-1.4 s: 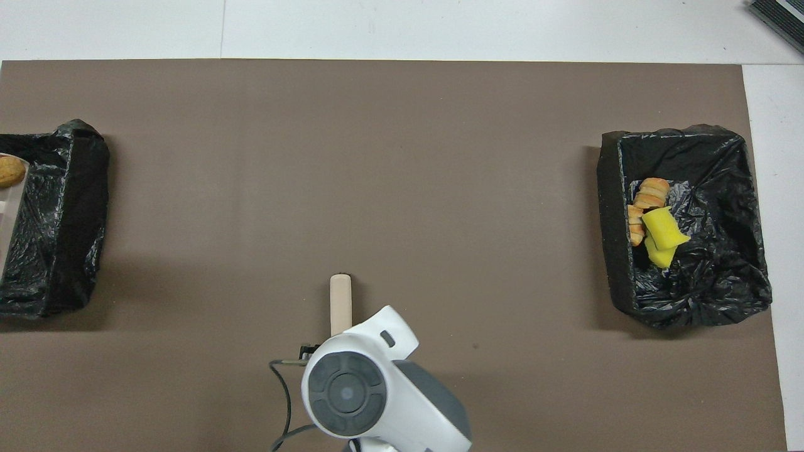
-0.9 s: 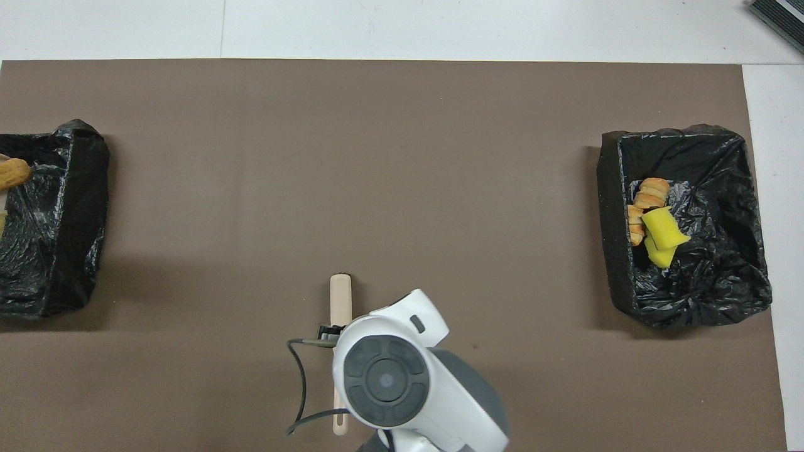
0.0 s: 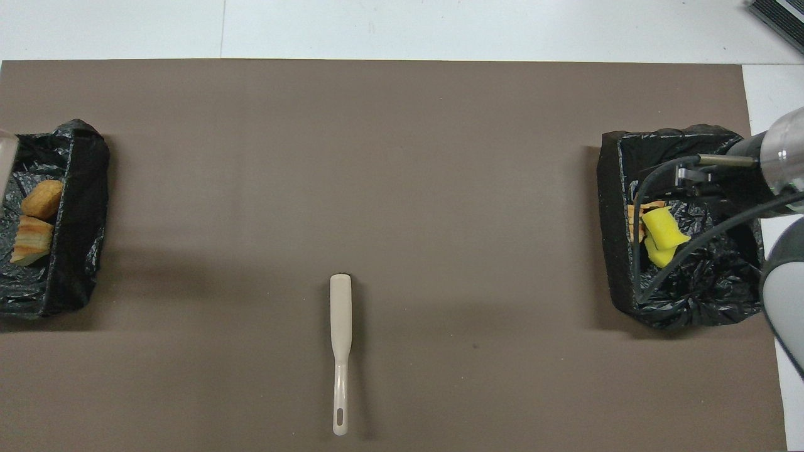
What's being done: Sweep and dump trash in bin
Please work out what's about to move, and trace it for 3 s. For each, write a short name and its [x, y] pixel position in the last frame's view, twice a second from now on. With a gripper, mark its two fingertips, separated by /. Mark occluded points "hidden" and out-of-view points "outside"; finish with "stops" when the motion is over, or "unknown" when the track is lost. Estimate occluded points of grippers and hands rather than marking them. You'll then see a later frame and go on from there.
beige dustpan: [2, 158] [65, 189] [226, 180] [324, 171] [340, 171] stops
robot's left gripper: outside outside [150, 234]/[136, 222] [299, 229]/[283, 225] [337, 224]/[308, 221] [264, 183]/[210, 185] [140, 179]/[77, 179]
robot's right gripper: [714, 203]/[641, 195] [730, 210]/[654, 208] [738, 216]/[662, 212] [740, 216]/[665, 212] stops

